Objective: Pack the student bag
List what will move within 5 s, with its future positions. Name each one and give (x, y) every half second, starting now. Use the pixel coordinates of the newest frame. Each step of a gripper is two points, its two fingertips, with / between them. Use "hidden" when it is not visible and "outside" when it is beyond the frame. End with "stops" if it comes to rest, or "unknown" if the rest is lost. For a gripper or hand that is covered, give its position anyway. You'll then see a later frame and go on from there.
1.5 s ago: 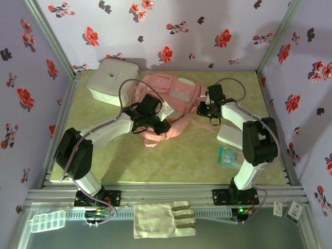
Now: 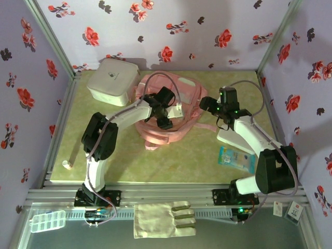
pink backpack: (170, 106) (169, 107) (167, 107) (164, 108) (163, 108) (162, 108) (162, 108) (162, 109) (164, 109) (169, 107) (172, 106)
robot's left gripper: (167, 115)/(169, 125) (170, 115)/(170, 116) (163, 108)/(163, 108) (159, 106)/(160, 107) (157, 105)/(158, 106) (156, 104)/(157, 105) (156, 105)/(157, 105) (156, 105)/(157, 106) (160, 106)/(160, 107) (166, 106)/(166, 106) (171, 107)/(171, 107)
robot's right gripper: (204, 103)/(216, 108) (203, 103)/(215, 108) (191, 96)/(202, 100) (187, 99)/(195, 101) (189, 106)/(195, 104) (191, 108)/(194, 105) (188, 109)/(192, 106) (190, 108)/(190, 108) (192, 112)/(192, 112) (186, 116)/(187, 116) (180, 124)/(181, 123)

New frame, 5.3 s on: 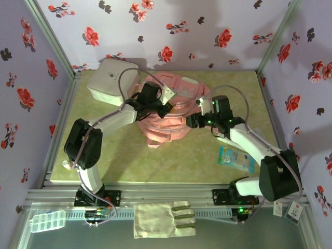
pink backpack: (173, 105) (174, 105) (172, 105) (171, 105) (168, 104) (167, 103) (167, 103) (166, 103) (167, 103) (169, 104) (171, 106)
robot's left gripper: (171, 105)/(171, 106) (170, 104)/(170, 105) (170, 105)/(170, 105) (168, 103)/(172, 108) (159, 109)/(171, 111) (169, 117)/(179, 117) (171, 117)/(177, 117) (171, 118)/(173, 117) (167, 118)/(167, 118) (159, 120)/(160, 120) (167, 124)/(168, 124)
robot's right gripper: (185, 119)/(193, 116) (193, 102)/(201, 109) (187, 95)/(191, 104) (181, 98)/(183, 106) (176, 100)/(178, 104) (176, 100)/(177, 104) (175, 100)/(177, 104) (175, 100)/(177, 104) (176, 101)/(177, 104) (181, 104)/(182, 106) (178, 108)/(182, 115)

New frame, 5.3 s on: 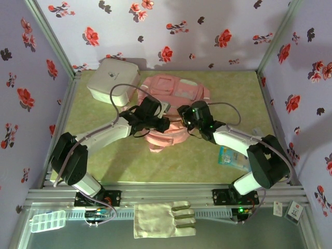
pink backpack: (172, 107) (176, 108) (180, 109) (181, 109) (180, 110) (180, 110) (181, 107) (180, 105) stops
robot's left gripper: (169, 124)/(169, 124) (167, 125)/(167, 125) (161, 122)/(161, 122) (161, 118)/(161, 118) (165, 120)/(165, 120) (158, 120)/(158, 120) (155, 113)/(155, 113) (152, 105)/(152, 105) (133, 95)/(145, 99) (119, 95)/(137, 97) (119, 96)/(137, 98)
robot's right gripper: (179, 110)/(181, 115) (185, 110)/(185, 112) (195, 105)/(196, 107) (197, 100)/(201, 109) (186, 109)/(187, 112) (187, 110)/(187, 111) (188, 108)/(189, 109) (186, 106)/(187, 107) (204, 105)/(214, 114) (231, 122)/(242, 132) (222, 119)/(232, 127)

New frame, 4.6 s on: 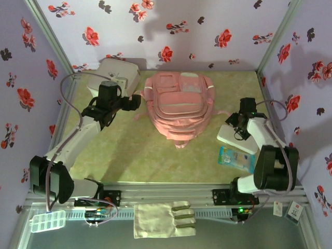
white pencil case: (238, 139) (231, 138) (224, 138) (221, 137) (223, 129) (225, 119) (223, 116) (221, 115) (221, 121) (222, 124) (223, 124)
robot's left gripper: (118, 94)/(137, 97) (119, 96)/(137, 98) (119, 96)/(138, 98) (120, 96)/(138, 98) (120, 97)/(138, 99) (120, 97)/(138, 99) (120, 97)/(138, 99) (120, 99)/(139, 101) (121, 99)/(139, 101) (122, 99)/(140, 101) (137, 99)/(153, 105)
robot's right gripper: (231, 123)/(242, 133) (216, 119)/(226, 126) (214, 121)/(225, 129) (210, 131)/(220, 141) (209, 123)/(218, 133) (218, 109)/(227, 119) (219, 109)/(234, 118) (214, 111)/(228, 120) (215, 123)/(231, 130) (211, 124)/(226, 133) (213, 126)/(227, 135)

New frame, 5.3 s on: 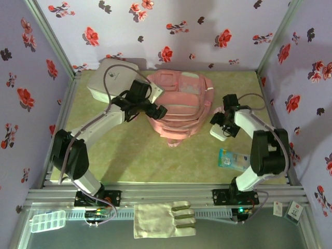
white pencil case: (225, 123) (224, 120) (223, 117) (222, 117) (220, 119) (206, 115) (193, 104) (187, 98) (186, 100) hidden hidden
robot's left gripper: (150, 100)/(164, 110) (163, 104)/(170, 117) (173, 107)/(175, 117) (175, 111)/(176, 115) (177, 102)/(177, 102) (182, 90)/(183, 91) (182, 86)/(182, 87) (181, 84)/(181, 84) stops
robot's right gripper: (215, 124)/(229, 132) (216, 118)/(230, 127) (214, 120)/(227, 129) (213, 120)/(227, 129) (211, 123)/(225, 131) (195, 126)/(209, 132) (185, 107)/(198, 116) (186, 105)/(196, 114) (186, 106)/(190, 109) (177, 96)/(179, 99) (195, 104)/(198, 111)

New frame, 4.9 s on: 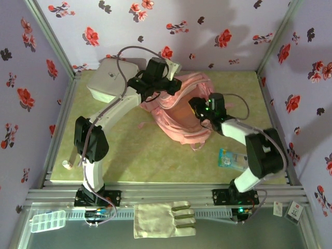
pink backpack: (182, 106) (183, 106) (183, 106) (183, 105) (184, 104) (188, 103) (189, 103) (189, 99) stops
robot's left gripper: (180, 83)/(180, 83) (168, 92)/(179, 94) (151, 103)/(157, 100) (157, 107)/(161, 104) (164, 105)/(165, 104) (171, 103)/(172, 102) (171, 103)/(172, 102) (173, 102)/(173, 101) (175, 101)/(175, 101) (174, 102)/(175, 102) (174, 104)/(174, 103)
robot's right gripper: (189, 102)/(192, 107) (217, 113)/(223, 124) (203, 111)/(211, 120) (195, 109)/(203, 116) (199, 103)/(208, 109) (182, 117)/(191, 120) (172, 119)/(176, 120) (178, 114)/(181, 115) (185, 110)/(186, 111) (197, 117)/(197, 117) (198, 120)/(201, 121)

